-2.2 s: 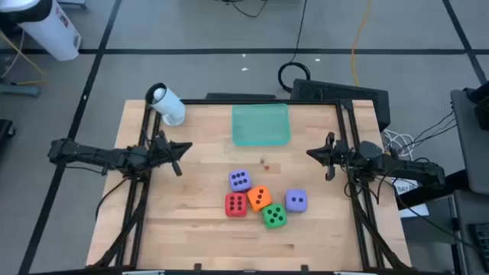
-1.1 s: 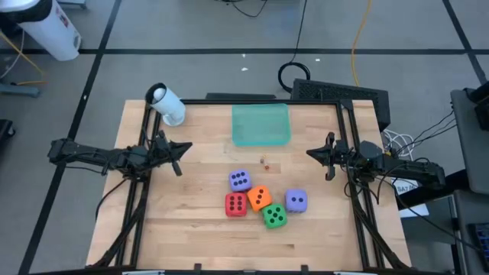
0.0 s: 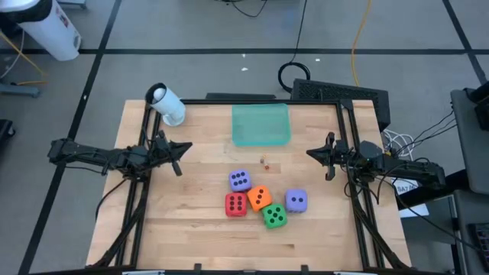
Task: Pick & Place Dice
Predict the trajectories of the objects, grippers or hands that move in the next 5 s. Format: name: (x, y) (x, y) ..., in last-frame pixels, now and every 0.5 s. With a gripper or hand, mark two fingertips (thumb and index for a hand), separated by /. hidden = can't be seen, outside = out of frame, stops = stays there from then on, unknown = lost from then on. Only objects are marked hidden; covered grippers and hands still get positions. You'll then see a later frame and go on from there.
robot's right gripper: (306, 154)/(306, 154) (306, 154)/(306, 154) (306, 154)/(306, 154) (306, 153)/(306, 153) (309, 145)/(309, 145) (295, 147)/(297, 140) (296, 189)/(299, 168) (296, 204)/(299, 182) (297, 211)/(299, 191) (296, 205)/(297, 184) (297, 197)/(294, 176)

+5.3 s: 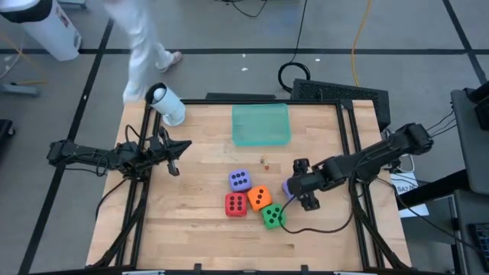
purple die: (293, 189) (293, 188) (290, 190) (288, 192) (288, 194) (288, 196) (285, 192) (269, 165) (248, 127) (246, 119) (246, 123)
robot's right gripper: (298, 199)/(293, 178) (300, 197)/(295, 177) (295, 199)/(289, 179) (294, 207)/(287, 186) (294, 204)/(287, 184) (295, 206)/(288, 186) (290, 205)/(284, 185) (272, 170)/(271, 148) (247, 131)/(250, 113) (246, 123)/(248, 107) (243, 126)/(245, 111)

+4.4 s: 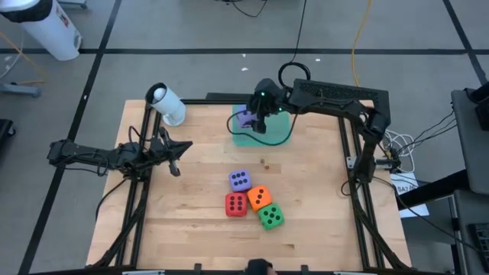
purple die: (246, 117) (246, 124) (245, 123) (245, 124) (245, 126) (246, 128) stops
robot's left gripper: (193, 143)/(193, 143) (193, 143)/(193, 144) (191, 137)/(191, 137) (192, 136)/(192, 137) (213, 131)/(213, 131) (233, 121)/(233, 121) (242, 118)/(242, 118) (237, 114)/(237, 114) (223, 129)/(223, 129) (220, 129)/(220, 129) (232, 133)/(232, 133)
robot's right gripper: (246, 122)/(248, 106) (243, 127)/(245, 112) (243, 126)/(246, 109) (242, 125)/(245, 108) (244, 129)/(245, 111) (244, 129)/(244, 112) (241, 130)/(240, 112) (246, 124)/(247, 106) (259, 118)/(260, 114) (266, 124)/(266, 124) (256, 124)/(256, 124)

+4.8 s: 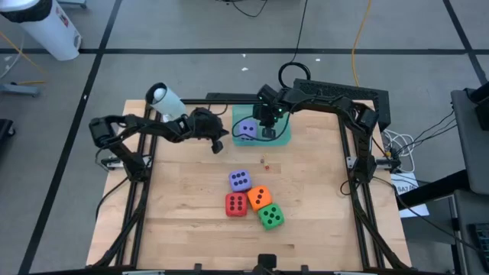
robot's left gripper: (229, 133)/(229, 133) (234, 133)/(234, 133) (232, 133)/(232, 133) (223, 132)/(223, 132) (204, 136)/(204, 136) (204, 131)/(204, 131) (203, 129)/(203, 129) (207, 140)/(207, 140) (212, 132)/(213, 132) (214, 137)/(214, 138) (214, 148)/(214, 149)
robot's right gripper: (260, 124)/(260, 124) (255, 125)/(255, 125) (253, 122)/(253, 122) (261, 126)/(262, 123) (271, 143)/(271, 139) (280, 153)/(280, 149) (281, 155)/(281, 151) (281, 155)/(281, 151) (281, 156)/(282, 152) (278, 179)/(278, 179) (273, 201)/(273, 200)

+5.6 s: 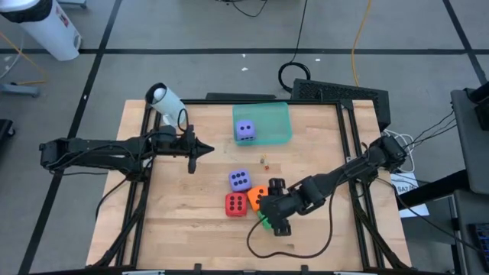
green die: (270, 216) (270, 217) (273, 218) (277, 219) (280, 220) (284, 214) (286, 204) (285, 197) (277, 166) (275, 144) (274, 126)
robot's right gripper: (268, 221)/(267, 202) (273, 226)/(270, 205) (274, 225)/(270, 205) (279, 225)/(277, 205) (290, 223)/(291, 204) (293, 209)/(296, 191) (284, 207)/(287, 187) (283, 206)/(285, 186) (276, 172)/(281, 152) (266, 134)/(272, 117) (263, 136)/(268, 118)

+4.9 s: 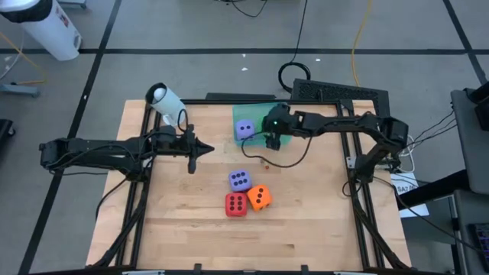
human hand: outside outside outside outside (319, 269)/(329, 261) (307, 271)/(316, 261) (299, 271)/(309, 262) (298, 269)/(309, 261) (297, 269)/(308, 259) (297, 269)/(306, 260) (296, 272)/(304, 265)
robot's left gripper: (214, 149)/(214, 150) (214, 149)/(214, 149) (214, 148)/(214, 149) (210, 127)/(210, 128) (202, 121)/(202, 121) (203, 124)/(203, 125) (203, 128)/(203, 129) stops
robot's right gripper: (265, 135)/(270, 117) (265, 125)/(273, 108) (269, 119)/(278, 103) (273, 112)/(282, 95) (280, 103)/(290, 89) (281, 117)/(285, 100) (274, 120)/(279, 103) (273, 124)/(277, 108) (276, 126)/(280, 110) (276, 132)/(278, 117) (274, 128)/(275, 119)

